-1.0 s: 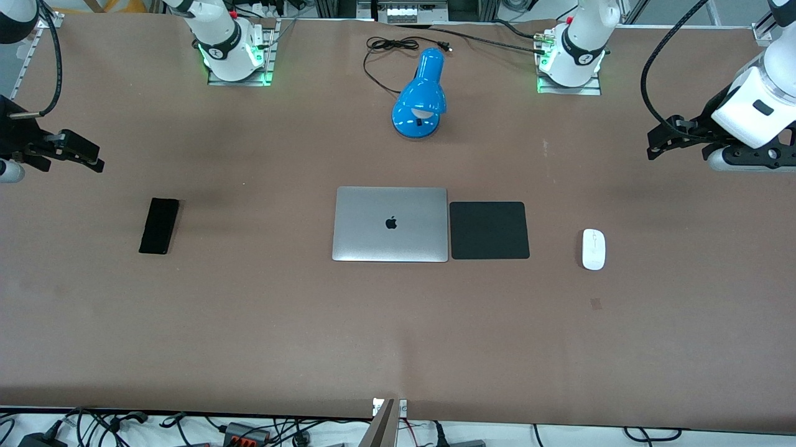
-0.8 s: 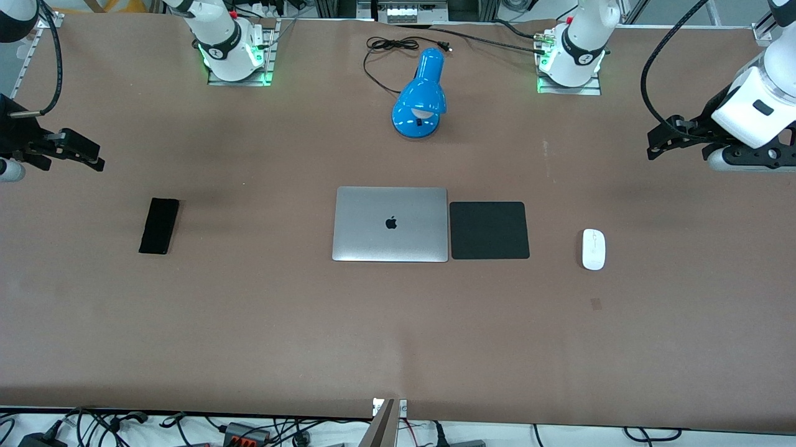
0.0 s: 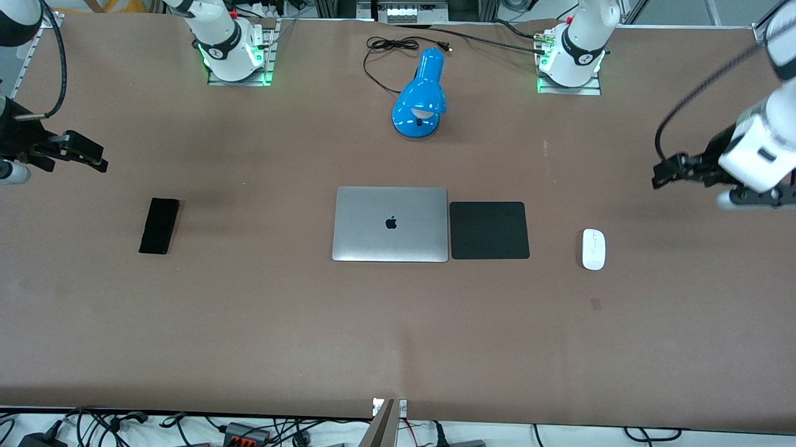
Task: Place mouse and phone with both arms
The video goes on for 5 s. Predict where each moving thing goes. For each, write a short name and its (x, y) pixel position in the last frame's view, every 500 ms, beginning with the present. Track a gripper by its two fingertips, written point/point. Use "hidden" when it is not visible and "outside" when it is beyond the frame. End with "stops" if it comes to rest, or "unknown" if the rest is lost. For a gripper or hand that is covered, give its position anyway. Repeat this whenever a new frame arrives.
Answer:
black smartphone: (159, 226) (159, 226) (159, 226) (159, 226) (159, 226) (159, 226) (160, 226) (162, 227) (194, 228) (243, 227) (296, 226)
white computer mouse: (593, 248) (593, 248) (593, 248) (593, 248) (593, 248) (593, 248) (592, 248) (589, 249) (557, 245) (527, 238) (498, 230)
robot's left gripper: (655, 186)/(701, 184) (631, 233)/(671, 231) (595, 246)/(631, 247) (582, 250)/(616, 254) (577, 253)/(610, 256) (576, 249)/(606, 252) (579, 250)/(600, 252) (577, 251)/(598, 253) (547, 245)/(568, 249) (503, 234)/(524, 238) (486, 230)/(506, 233)
robot's right gripper: (55, 168)/(103, 168) (82, 197)/(125, 198) (112, 216)/(149, 218) (126, 221)/(158, 225) (137, 222)/(168, 225) (145, 222)/(175, 225) (148, 223)/(174, 226) (149, 224)/(174, 226) (171, 228)/(196, 227) (248, 222)/(274, 222) (286, 224)/(311, 224)

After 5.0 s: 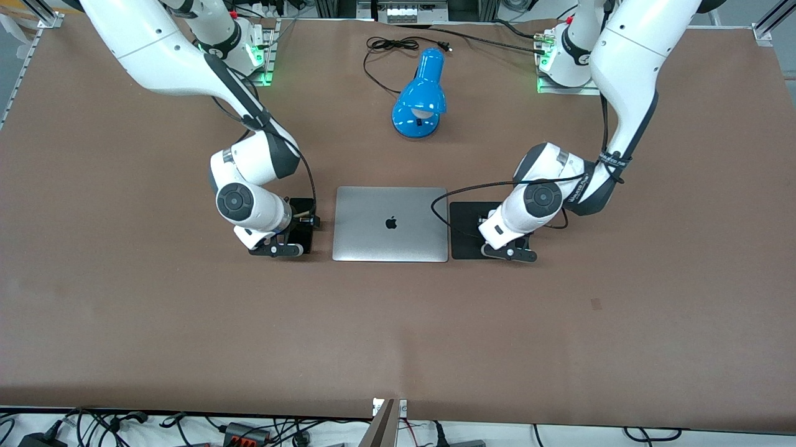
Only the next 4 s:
robot's left gripper: (485, 230)/(506, 233) (481, 228)/(504, 231) (503, 235)/(537, 236) (569, 235)/(608, 234) (650, 214)/(697, 212) (673, 158)/(724, 157) stops
robot's right gripper: (286, 224)/(311, 225) (291, 225)/(316, 225) (282, 223)/(313, 224) (219, 226)/(259, 228) (130, 235)/(174, 239) (40, 221)/(90, 224) (43, 200)/(93, 202) (56, 176)/(104, 178) (56, 166)/(104, 167)

